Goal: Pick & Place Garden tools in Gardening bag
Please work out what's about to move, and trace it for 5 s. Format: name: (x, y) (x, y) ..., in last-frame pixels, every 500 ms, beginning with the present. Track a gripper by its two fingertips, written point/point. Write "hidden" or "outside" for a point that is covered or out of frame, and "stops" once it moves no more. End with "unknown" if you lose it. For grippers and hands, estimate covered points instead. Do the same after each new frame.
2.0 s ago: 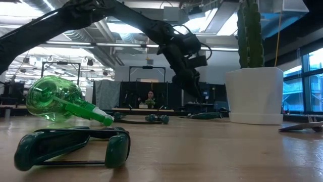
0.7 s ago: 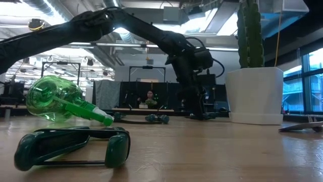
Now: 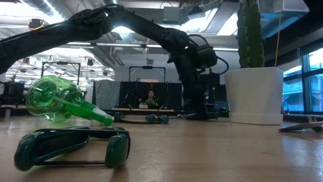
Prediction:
green-handled garden snips with strap: (197, 117) (192, 105) (194, 53) (188, 24) hidden hidden hidden hidden hidden hidden hidden
robot's left gripper: (205, 119)/(205, 120) (207, 101)/(207, 101) (205, 47)/(205, 46) outside outside outside outside outside outside outside outside

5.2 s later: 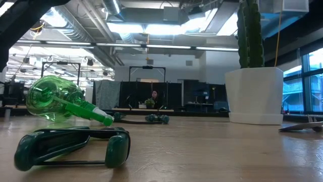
robot's left gripper: outside outside outside outside outside (207, 1)/outside (183, 22)/(183, 21) (205, 47)/(205, 47) (174, 30)/(174, 30) (166, 28)/(166, 28) (171, 19)/(171, 19)

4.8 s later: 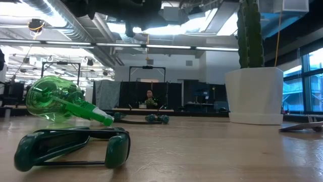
robot's left gripper: (168, 24)/(169, 24) (172, 8)/(173, 8) outside outside outside outside stops

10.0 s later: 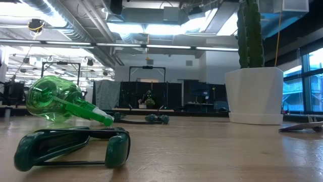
robot's left gripper: outside outside outside outside outside outside (177, 6)/(177, 5) (166, 52)/(166, 52) (172, 75)/(172, 74) (154, 86)/(159, 83) (146, 103)/(155, 99)

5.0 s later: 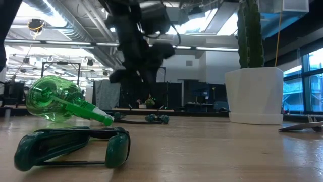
green-handled pruning shears with strap: (156, 119) (156, 119) (157, 119) (155, 119) (152, 119) (151, 119) (150, 119) (147, 117) (145, 110) (150, 79) (152, 55)
robot's left gripper: (146, 103)/(155, 99) (145, 106)/(154, 104) (146, 116)/(155, 114) (145, 120)/(154, 121) (144, 119)/(153, 119) (142, 120)/(151, 122) (141, 124)/(149, 125) (144, 125)/(146, 125) (143, 107)/(145, 108) (150, 79)/(152, 79) (154, 56)/(155, 55)

